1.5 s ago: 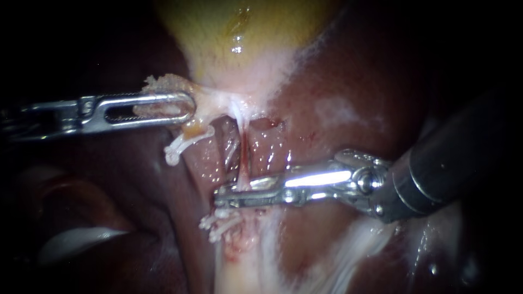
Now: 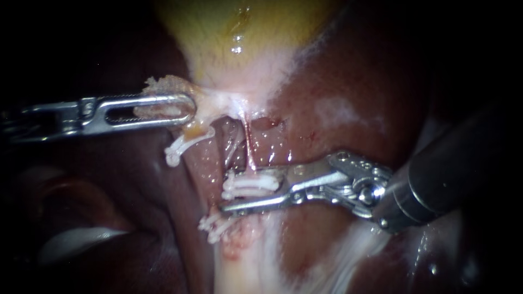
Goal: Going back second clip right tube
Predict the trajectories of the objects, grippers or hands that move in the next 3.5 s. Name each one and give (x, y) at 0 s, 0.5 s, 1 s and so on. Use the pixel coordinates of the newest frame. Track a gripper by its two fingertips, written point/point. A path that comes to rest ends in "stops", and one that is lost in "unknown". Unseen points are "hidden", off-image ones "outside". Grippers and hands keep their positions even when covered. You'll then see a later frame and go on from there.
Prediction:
white surgical clip: (250, 183) (249, 187) (249, 187) (249, 187) (249, 187) (253, 188) (259, 190) (261, 189)
gallbladder with clipped duct stump: (241, 50) (241, 50) (241, 50) (241, 50) (241, 50) (245, 51) (251, 54) (253, 55)
left gripper: (196, 109)/(193, 105) (196, 109)/(193, 105) (196, 109)/(193, 105) (196, 109)/(193, 105) (196, 109)/(193, 105) (213, 114)/(210, 110) (239, 125)/(236, 121) (244, 127)/(241, 123)
right gripper: (228, 174)/(221, 210) (230, 169)/(223, 205) (239, 168)/(234, 205) (275, 150)/(278, 196) (307, 137)/(310, 189) (316, 137)/(318, 190) stops

